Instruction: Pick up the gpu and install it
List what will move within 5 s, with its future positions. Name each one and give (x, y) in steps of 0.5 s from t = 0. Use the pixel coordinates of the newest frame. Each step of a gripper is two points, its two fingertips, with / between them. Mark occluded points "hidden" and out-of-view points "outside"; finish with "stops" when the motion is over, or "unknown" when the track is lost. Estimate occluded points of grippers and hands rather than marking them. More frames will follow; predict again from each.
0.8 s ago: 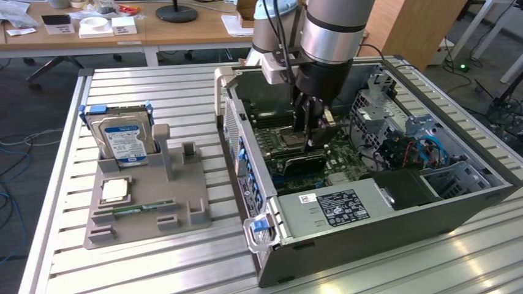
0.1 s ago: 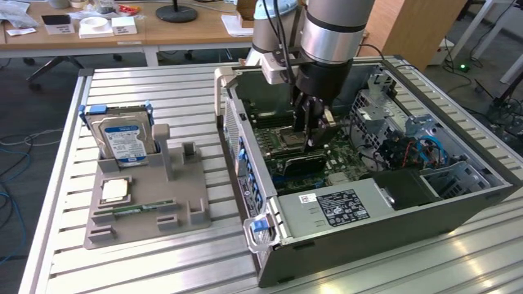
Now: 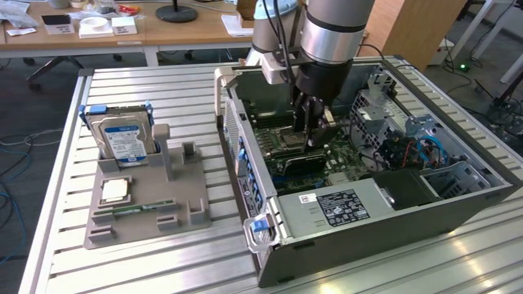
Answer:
gripper: (298, 131)/(308, 149) (298, 131)/(307, 149) (300, 135)/(305, 146) (302, 140)/(303, 142) (302, 141)/(302, 141) (302, 141)/(302, 141) (302, 143)/(302, 143) (301, 145)/(302, 145) stops

